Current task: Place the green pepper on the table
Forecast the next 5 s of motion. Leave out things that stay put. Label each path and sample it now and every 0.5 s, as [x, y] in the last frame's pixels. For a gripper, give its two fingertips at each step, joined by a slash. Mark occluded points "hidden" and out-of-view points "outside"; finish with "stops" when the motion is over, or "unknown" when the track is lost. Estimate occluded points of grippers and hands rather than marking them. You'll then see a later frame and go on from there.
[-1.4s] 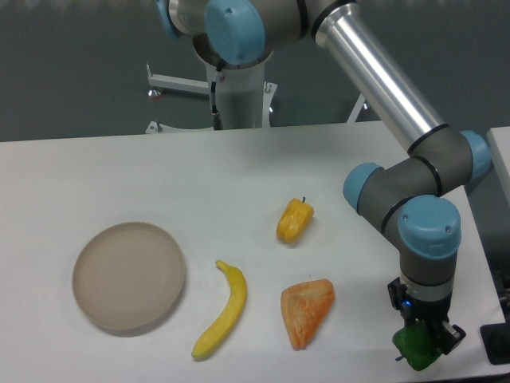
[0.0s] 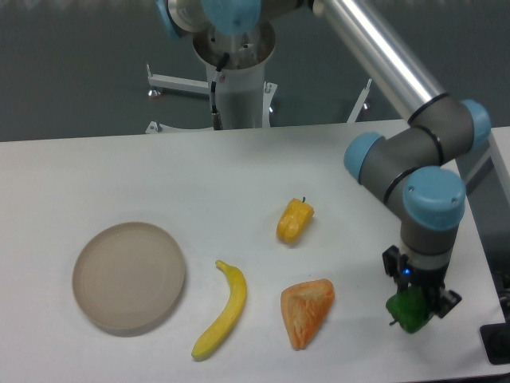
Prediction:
green pepper: [410, 309] [410, 267] [394, 230] [380, 226] [366, 222] [359, 221] stops
gripper: [424, 310]/[408, 297] [423, 269]/[408, 256] [405, 231]/[392, 219] [382, 217]/[369, 206] [373, 220]/[359, 211] [371, 223]/[357, 213] [367, 223]/[353, 213] [368, 224]/[353, 213] [368, 225]/[352, 213] [370, 226]/[351, 212] [379, 230]/[348, 206]

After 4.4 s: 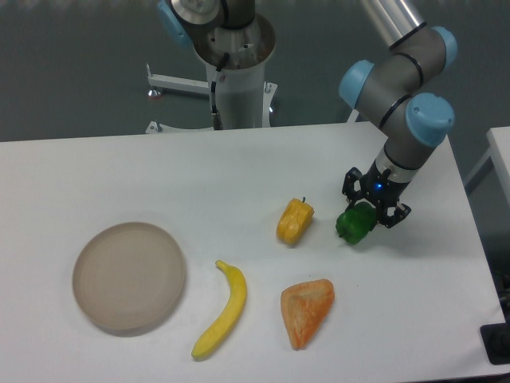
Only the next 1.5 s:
gripper: [370, 226]/[351, 212] [378, 230]/[349, 207] [401, 224]/[368, 199] [440, 216]/[404, 190]

